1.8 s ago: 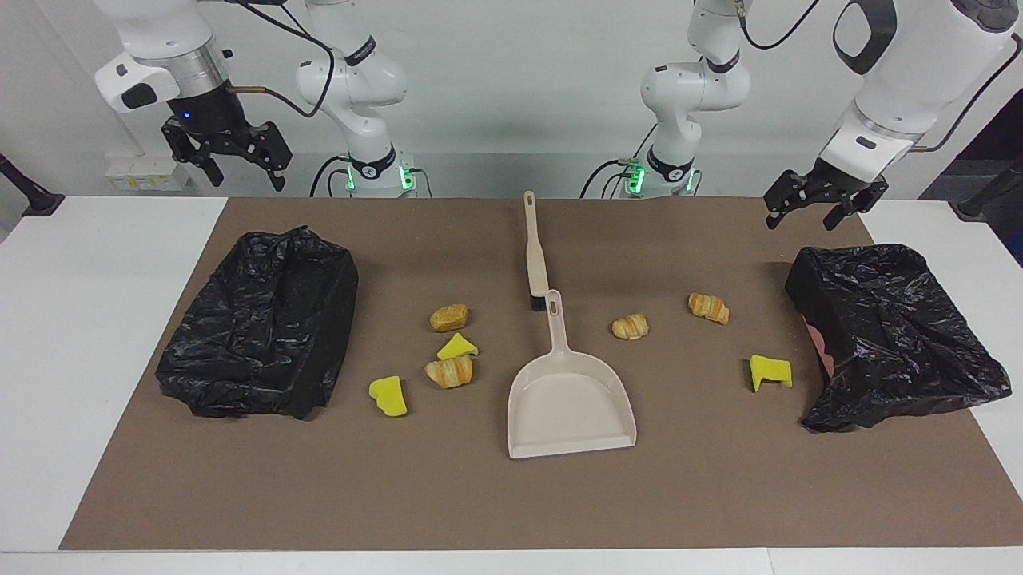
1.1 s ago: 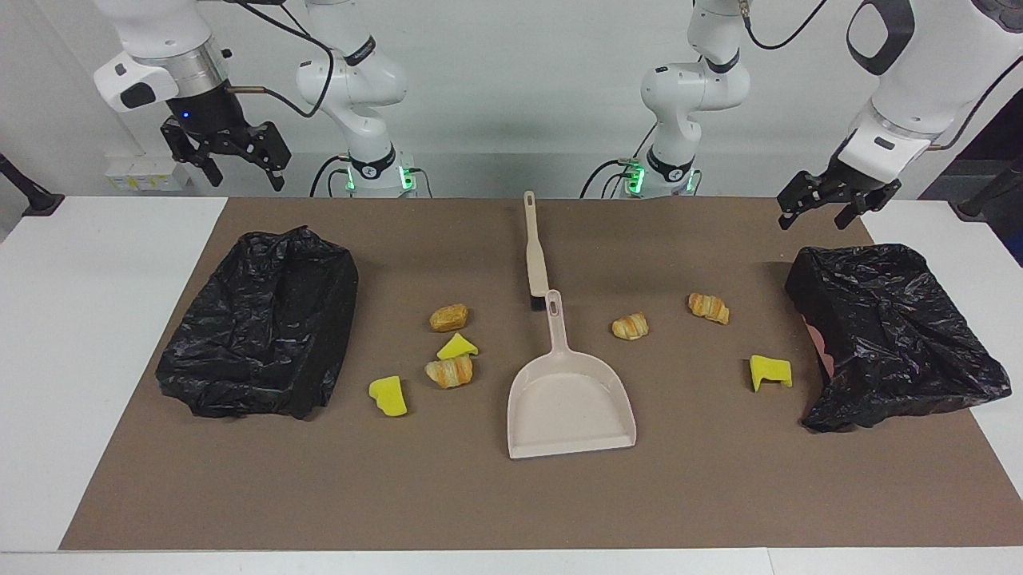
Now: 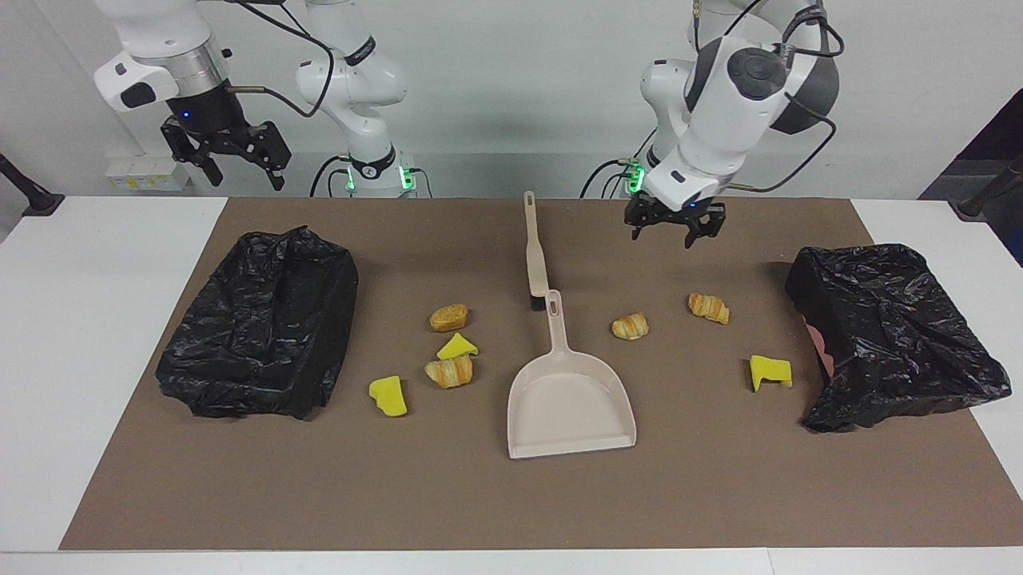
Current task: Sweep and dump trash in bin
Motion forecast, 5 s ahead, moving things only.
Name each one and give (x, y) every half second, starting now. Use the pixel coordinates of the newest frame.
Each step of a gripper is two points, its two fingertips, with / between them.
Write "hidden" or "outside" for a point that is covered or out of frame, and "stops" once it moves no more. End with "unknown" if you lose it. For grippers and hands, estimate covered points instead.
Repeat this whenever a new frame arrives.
beige hand brush: (535, 257) (535, 257) (535, 257) (535, 257) (537, 257) (562, 246) (631, 265) (704, 297) (771, 326) (806, 340) (761, 330)
notched yellow sponge piece: (770, 372) (770, 372) (770, 372) (770, 372) (770, 372) (770, 372) (770, 372) (770, 372) (770, 372) (770, 372) (727, 355)
robot's left gripper: (639, 237)/(688, 245) (557, 224)/(601, 229) (518, 229)/(556, 232) (516, 230)/(552, 232) (529, 235)/(539, 235) (544, 219)/(555, 217) (596, 234)/(605, 228) (668, 272)/(678, 265) (740, 302)/(751, 296) (783, 313)/(796, 311) (762, 308)/(774, 309)
robot's right gripper: (219, 180)/(277, 186) (219, 180)/(277, 185) (219, 180)/(277, 185) (220, 180)/(277, 186) (219, 179)/(277, 185) (223, 180)/(280, 186) (270, 204)/(327, 206) (383, 263)/(434, 267) (486, 301)/(532, 306) (536, 326)/(581, 329) (537, 332)/(580, 332)

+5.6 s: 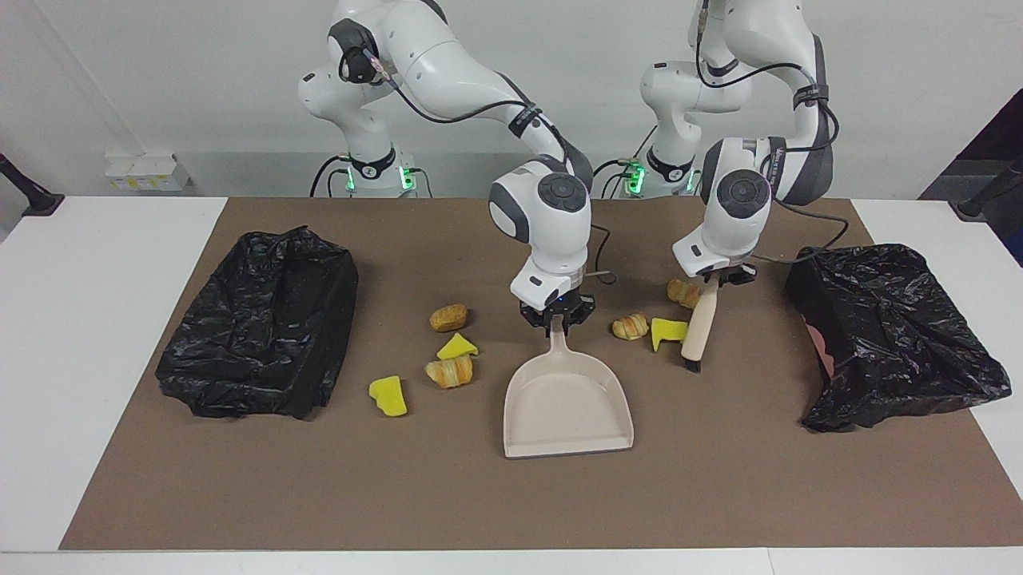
beige hand brush: (700, 316) (736, 302) (729, 299) (695, 299) (647, 298) (592, 289) (598, 269) (625, 252) (623, 259) (586, 267) (576, 270)
beige dustpan: (566, 396) (537, 378) (538, 341) (546, 326) (548, 321) (548, 321) (545, 319) (545, 308) (547, 297) stops
small striped croissant: (630, 327) (630, 327) (630, 327) (630, 327) (599, 318) (560, 309) (543, 304) (541, 294) (540, 286) (537, 284) (532, 286)
golden croissant piece: (684, 294) (684, 294) (680, 294) (663, 293) (640, 286) (626, 283) (623, 283) (623, 283) (613, 287) (564, 283) (554, 284)
notched yellow sponge piece: (670, 332) (670, 332) (669, 332) (666, 332) (629, 332) (569, 332) (545, 331) (547, 321) (548, 310) stops
robot's left gripper: (709, 281)/(721, 284) (731, 266)/(743, 267) (714, 268)/(726, 267) (679, 268)/(690, 267) (635, 272)/(646, 271) (571, 258)/(582, 259) (568, 250)/(578, 247) (598, 226)/(606, 219) (595, 240)/(603, 235) (578, 239)/(588, 240) (577, 246)/(587, 247)
robot's right gripper: (546, 332)/(561, 331) (499, 323)/(514, 318) (469, 306)/(477, 294) (489, 300)/(493, 288) (491, 301)/(495, 289) (489, 302)/(494, 290) (485, 304)/(489, 292) (482, 296)/(484, 284) stops

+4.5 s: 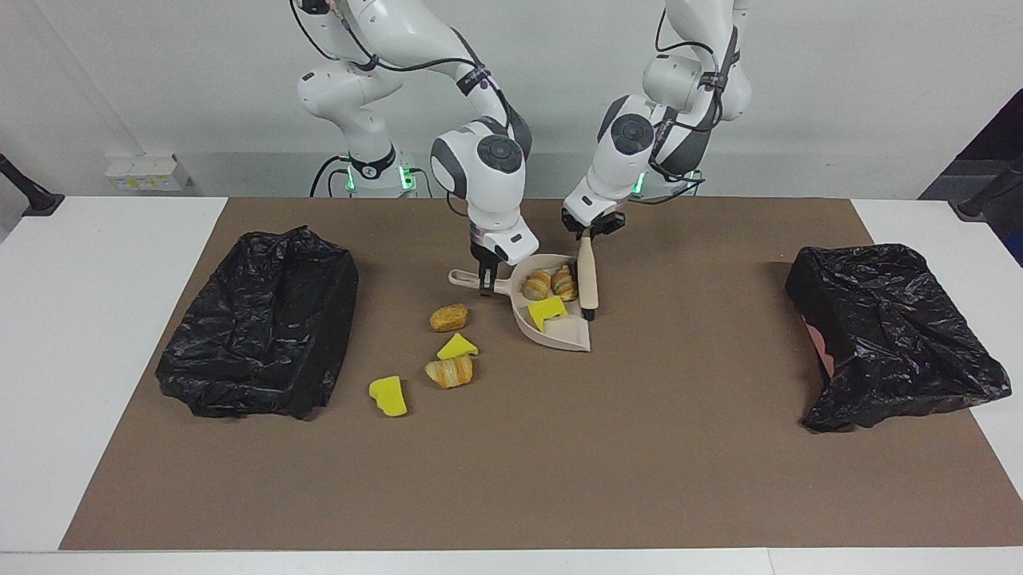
beige hand brush: (587, 267) (576, 270) (597, 275) (591, 269) (561, 258) stops
beige dustpan: (543, 297) (543, 297) (498, 296) (418, 289) (293, 268) (222, 252) (225, 250) (232, 242) (261, 208) (345, 232) (444, 308)
small striped croissant: (537, 284) (532, 286) (490, 281) (416, 269) (298, 248) (247, 244) (286, 261) (297, 268) stops
golden croissant piece: (564, 283) (555, 284) (517, 283) (446, 275) (329, 256) (282, 255) (320, 273) stops
notched yellow sponge piece: (547, 310) (543, 311) (493, 309) (410, 301) (287, 281) (233, 273) (267, 284) (286, 288) (282, 301) stops
robot's left gripper: (578, 239)/(589, 240) (575, 246)/(586, 246) (606, 256)/(617, 255) (555, 234)/(565, 233) (546, 237)/(558, 235) (547, 258)/(582, 250) (608, 281)/(647, 272) (696, 273)/(741, 270) (761, 242)/(810, 241) stops
robot's right gripper: (484, 291)/(485, 280) (482, 291)/(483, 279) (432, 280)/(437, 269) (298, 247)/(309, 235) (158, 220)/(170, 208) (141, 222)/(147, 209) (143, 227)/(147, 212) (162, 207)/(164, 191) (171, 151)/(176, 135) (288, 176)/(301, 167) (416, 242)/(433, 239)

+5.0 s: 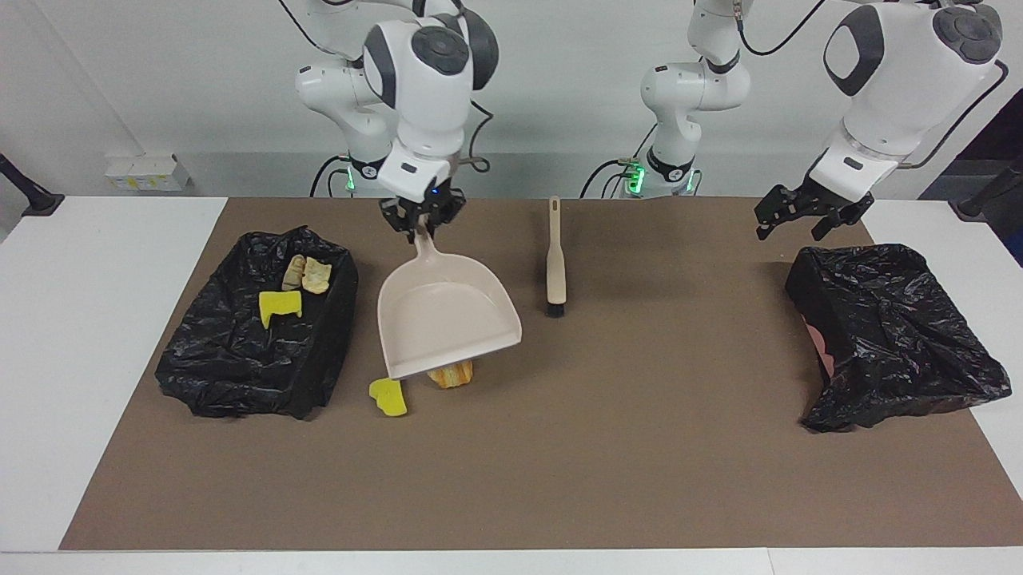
beige hand brush: (555, 260) (555, 260) hidden hidden hidden (555, 260) (555, 260) (555, 260) (554, 257) (510, 262) (439, 308)
beige dustpan: (443, 307) (539, 405) (558, 414) (573, 420) (574, 420) (574, 420) (574, 420) (574, 420) (579, 420) (635, 423) (650, 399)
robot's left gripper: (764, 236)/(815, 236) (761, 238)/(813, 238) (755, 238)/(806, 239) (732, 253)/(785, 256) (680, 301)/(731, 307) (604, 343)/(651, 346) (553, 342)/(599, 345) (556, 350)/(586, 351) (575, 356)/(590, 356) (641, 342)/(658, 346) (679, 317)/(693, 326)
robot's right gripper: (414, 241)/(431, 238) (525, 331)/(541, 331) (552, 350)/(567, 350) (552, 350)/(577, 349) (547, 306)/(593, 303) (543, 236)/(584, 231) (536, 226)/(574, 221) (540, 225)/(565, 222) (539, 226)/(550, 225) (488, 222)/(500, 221) (384, 296)/(397, 296)

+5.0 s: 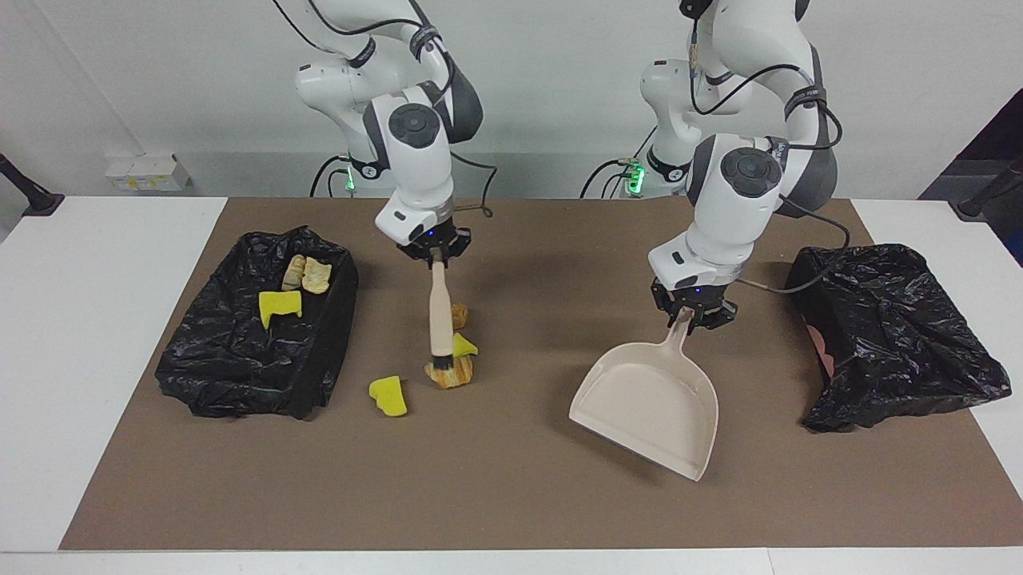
beige hand brush: (440, 307) (373, 371) (442, 355) (501, 339) (491, 319) (454, 300) (457, 290) (510, 262) (532, 260) stops
beige dustpan: (651, 399) (625, 366) (583, 340) (551, 321) (546, 322) (552, 330) (576, 337) (626, 330) (742, 291) (822, 269) (888, 278)
brown bread roll: (449, 316) (449, 316) (481, 303) (509, 293) (518, 294) (523, 301) (544, 306) (591, 295) (706, 252) (786, 232) (844, 243)
yellow sponge wedge: (457, 347) (457, 347) (481, 333) (506, 321) (525, 318) (532, 325) (555, 332) (602, 323) (714, 279) (794, 256) (854, 269)
large striped croissant: (449, 371) (449, 371) (499, 353) (543, 338) (559, 334) (567, 343) (590, 351) (642, 348) (756, 312) (839, 288) (906, 293)
yellow sponge chunk: (387, 395) (387, 395) (455, 373) (515, 353) (530, 343) (530, 352) (553, 360) (606, 352) (729, 312) (814, 288) (876, 299)
robot's left gripper: (679, 317)/(693, 326) (658, 294)/(667, 305) (632, 292)/(638, 304) (605, 290)/(611, 301) (603, 292)/(609, 303) (618, 303)/(624, 315) (669, 309)/(677, 322) (740, 298)/(748, 312) (806, 277)/(814, 291) (888, 250)/(897, 264) (963, 238)/(976, 251)
robot's right gripper: (385, 295)/(398, 295) (367, 327)/(380, 326) (420, 314)/(432, 311) (492, 295)/(503, 292) (466, 271)/(479, 267) (431, 251)/(444, 248) (476, 225)/(488, 224) (520, 215)/(531, 214) (524, 223)/(535, 223) (520, 224)/(540, 224) (511, 242)/(551, 241)

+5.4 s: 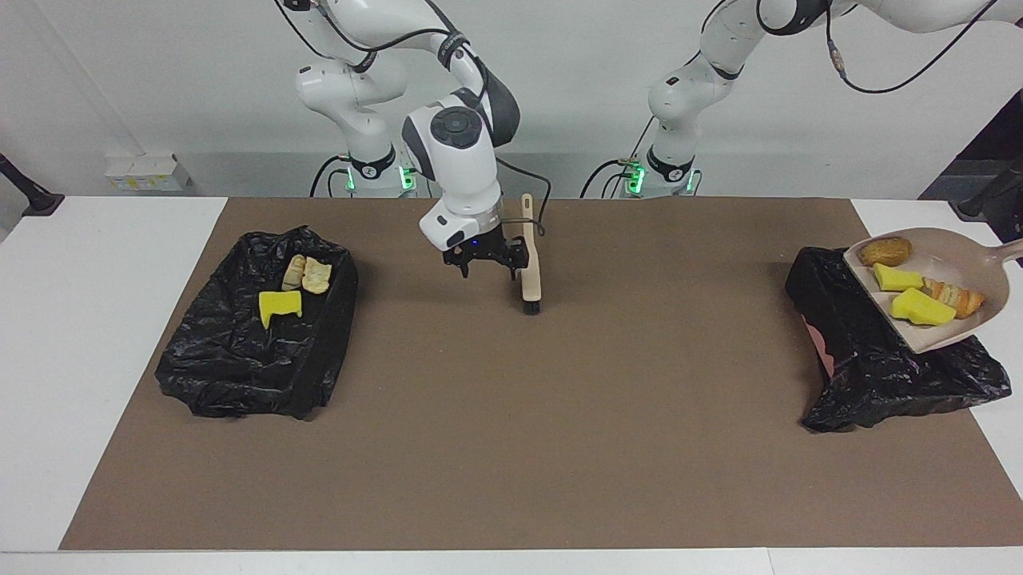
beige dustpan: (935, 284) (956, 294) (960, 279) (954, 272) (883, 296) (806, 324) (749, 331) (622, 348) (574, 373) (539, 388) (529, 390)
brown bread roll: (886, 251) (893, 265) (842, 296) (839, 299) hidden hidden (839, 299) stops
yellow sponge wedge: (897, 278) (898, 294) (871, 305) (865, 300) hidden (865, 300) stops
large striped croissant: (953, 297) (949, 314) (920, 321) (905, 321) hidden (905, 321) stops
yellow sponge chunk: (921, 307) (914, 327) (898, 340) stops
robot's left gripper: (1020, 241)/outside outside outside outside (937, 224)/(955, 233) (810, 248)/(828, 253) (696, 255)/(713, 258) (607, 278)/(624, 279) (546, 318)/(561, 318) (519, 327)/(542, 328) (563, 330)/(609, 326)
robot's right gripper: (467, 272)/(511, 275) (381, 279)/(429, 288) (299, 237)/(352, 246) (224, 194)/(281, 199) (212, 177)/(270, 182) stops

